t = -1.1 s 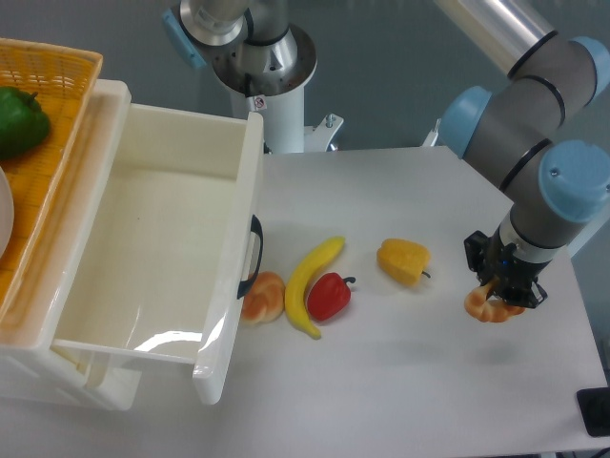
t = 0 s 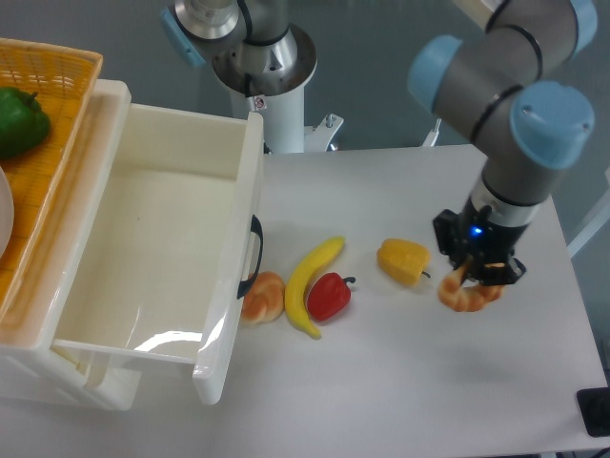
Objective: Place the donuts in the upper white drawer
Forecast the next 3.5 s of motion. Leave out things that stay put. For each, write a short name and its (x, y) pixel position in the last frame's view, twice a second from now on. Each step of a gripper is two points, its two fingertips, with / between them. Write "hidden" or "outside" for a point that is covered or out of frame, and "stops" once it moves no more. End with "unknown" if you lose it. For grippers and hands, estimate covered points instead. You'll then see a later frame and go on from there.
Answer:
twisted ring donut: (470, 289) (373, 275) (284, 263) (203, 252) (185, 258) (186, 255) (192, 258) (193, 260)
gripper: (463, 278)/(463, 278) (365, 270)/(365, 270) (248, 250)/(248, 250) (178, 242)/(172, 237) (186, 257)/(135, 210) (174, 254)/(126, 207) (178, 256)/(129, 209) (327, 276)/(272, 237)

